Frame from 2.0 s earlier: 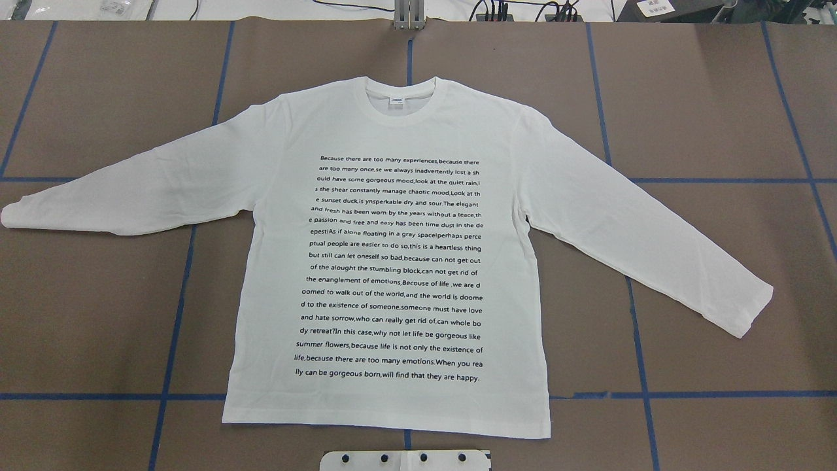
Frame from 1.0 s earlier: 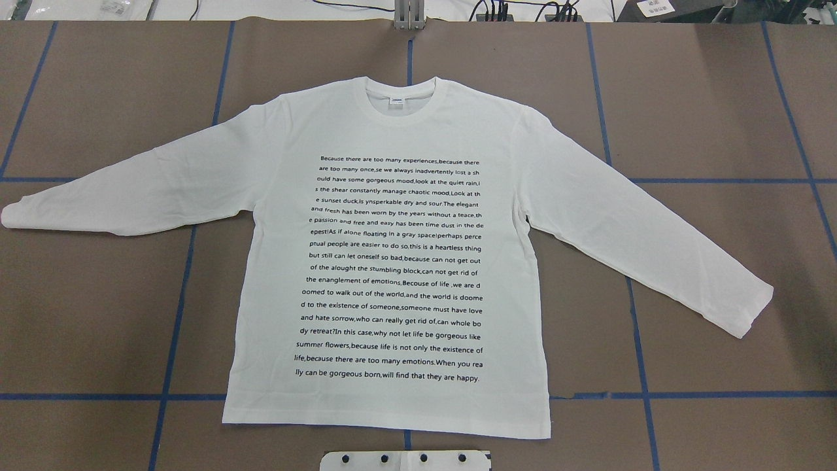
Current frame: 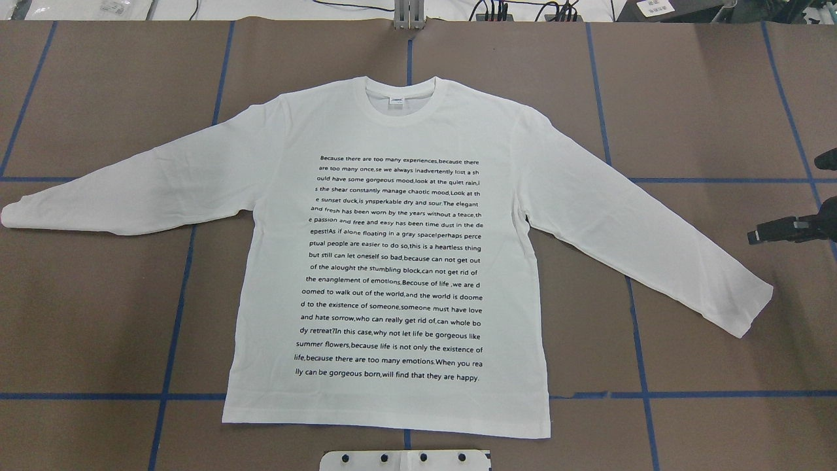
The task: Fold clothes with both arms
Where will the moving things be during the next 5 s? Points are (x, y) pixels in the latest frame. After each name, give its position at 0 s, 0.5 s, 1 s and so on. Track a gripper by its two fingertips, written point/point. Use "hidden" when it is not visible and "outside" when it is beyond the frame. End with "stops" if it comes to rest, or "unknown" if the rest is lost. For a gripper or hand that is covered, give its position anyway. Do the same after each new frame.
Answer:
white long-sleeved printed shirt: (390, 246) (390, 246) (390, 246) (390, 246) (390, 246) (390, 246) (385, 246) (376, 246) (368, 246) (362, 247) (361, 248)
robot's right gripper: (751, 240)/(794, 237) (746, 278)/(789, 275) (748, 296)/(791, 291) (746, 295)/(783, 290) (750, 297)/(772, 295) (753, 294)/(754, 294) (730, 277)/(730, 277) (615, 205)/(616, 205) (484, 121)/(485, 121) (360, 124)/(361, 125) (323, 168)/(324, 168)

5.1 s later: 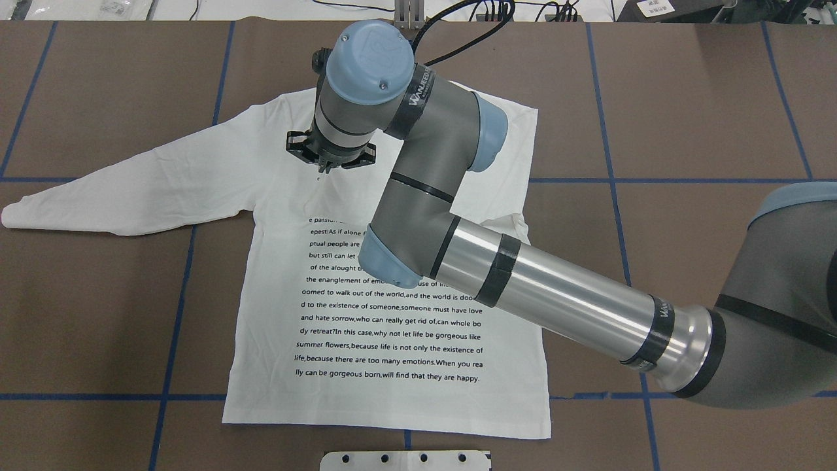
robot's left gripper: outside outside outside outside outside outside outside/(15, 203) outside/(21, 209) outside/(37, 215) outside/(36, 218) (3, 225)/(32, 219)
robot's right gripper: (323, 167)/(324, 167) (320, 159)/(320, 159) (284, 171)/(299, 172) (271, 170)/(319, 175) (330, 147)/(383, 152) (451, 144)/(505, 143) (553, 150)/(609, 142) (565, 153)/(621, 145) stops

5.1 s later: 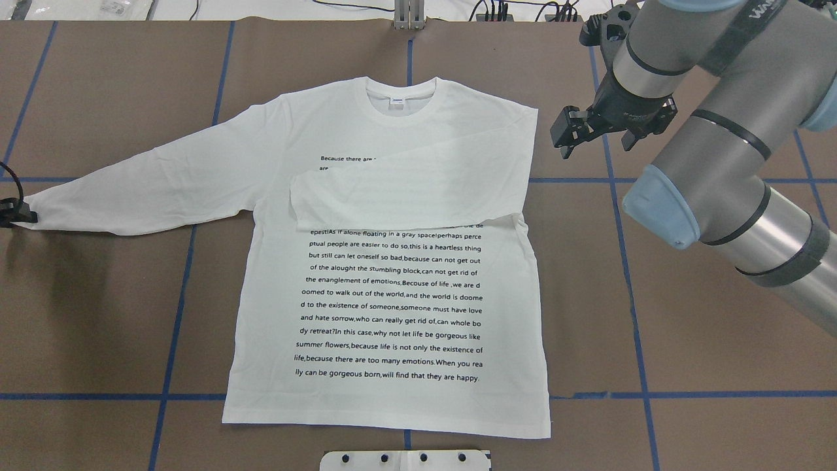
robot's left gripper: (5, 224)/(32, 218) (26, 212)/(33, 211) (34, 206)/(35, 206) (9, 216)/(32, 211) outside/(31, 208) outside/(26, 207) outside/(28, 206) outside/(28, 208) outside/(35, 214) (2, 224)/(38, 217) (17, 219)/(38, 215)

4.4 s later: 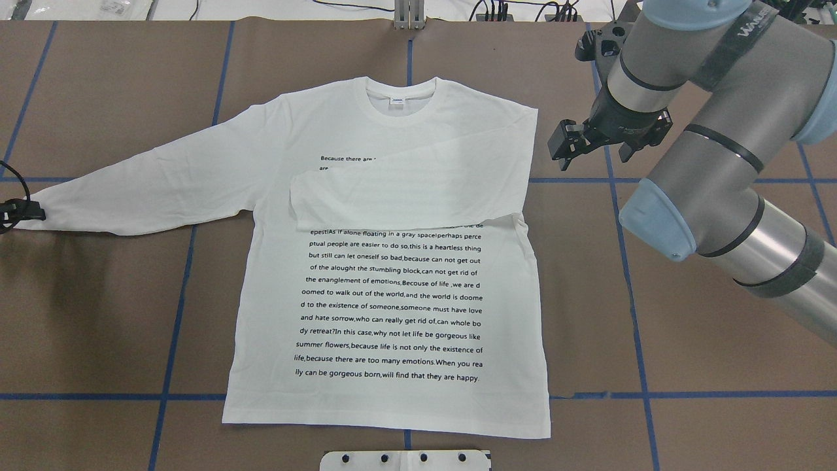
white long-sleeved printed shirt: (361, 249) (361, 249) (361, 249) (361, 249) (361, 249) (362, 249) (367, 249) (379, 251) (390, 255) stops
robot's left gripper: outside/(39, 217) (16, 220)/(37, 216) (20, 217)/(39, 213) (16, 219)/(36, 215) (19, 218)/(30, 216) (31, 215)/(33, 215) (78, 189)/(80, 189) (255, 164)/(257, 163) (382, 114)/(383, 113) (424, 130)/(425, 129) (467, 155)/(468, 154)
robot's right gripper: (563, 166)/(619, 158) (564, 166)/(620, 158) (566, 167)/(621, 158) (565, 167)/(620, 159) (564, 167)/(620, 159) (565, 167)/(620, 159) (579, 168)/(633, 159) (639, 171)/(691, 161) (686, 171)/(739, 161) (694, 177)/(747, 167) (695, 178)/(748, 168)

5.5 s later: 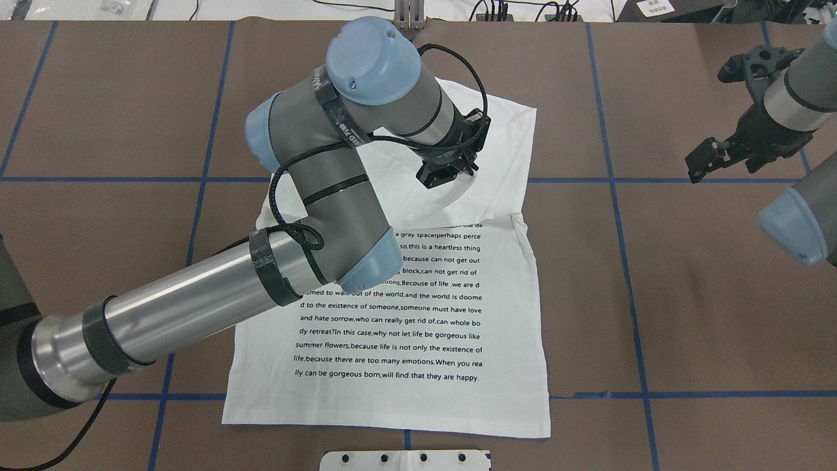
robot's left gripper: (471, 170)/(472, 169) (489, 204)/(490, 202) (481, 224)/(509, 199) (444, 225)/(487, 192) (348, 240)/(396, 218) (262, 264)/(314, 252) (219, 278)/(273, 269) stops
robot's right gripper: (693, 178)/(747, 168) (691, 176)/(744, 166) (688, 171)/(740, 161) (672, 165)/(726, 157) (603, 208)/(659, 206) (535, 297)/(590, 300) (527, 381)/(581, 385) (527, 413)/(580, 418) (527, 423)/(576, 427) (526, 431)/(566, 434) (528, 435)/(558, 437)

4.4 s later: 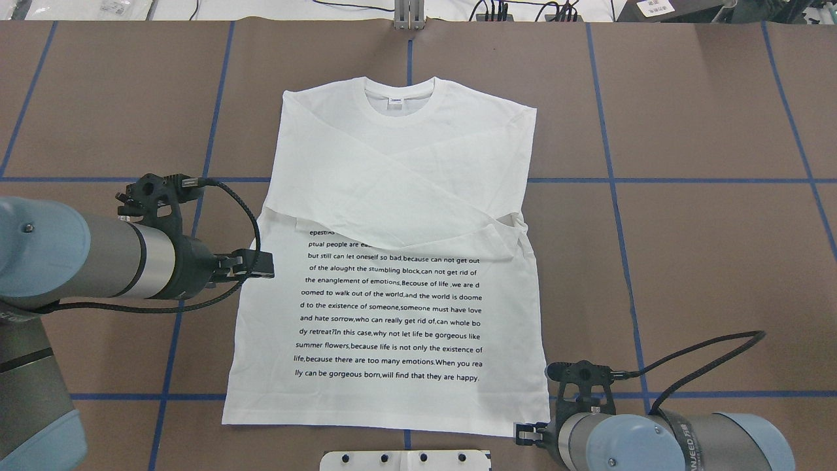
robot's right gripper: (526, 430)/(568, 433) (527, 435)/(560, 437) (528, 429)/(557, 432) (529, 416)/(561, 419) (522, 415)/(555, 418) (521, 416)/(553, 419) (523, 416)/(555, 419) (524, 417)/(554, 420) (533, 423)/(546, 424) (536, 422)/(539, 422) (530, 410)/(532, 410)

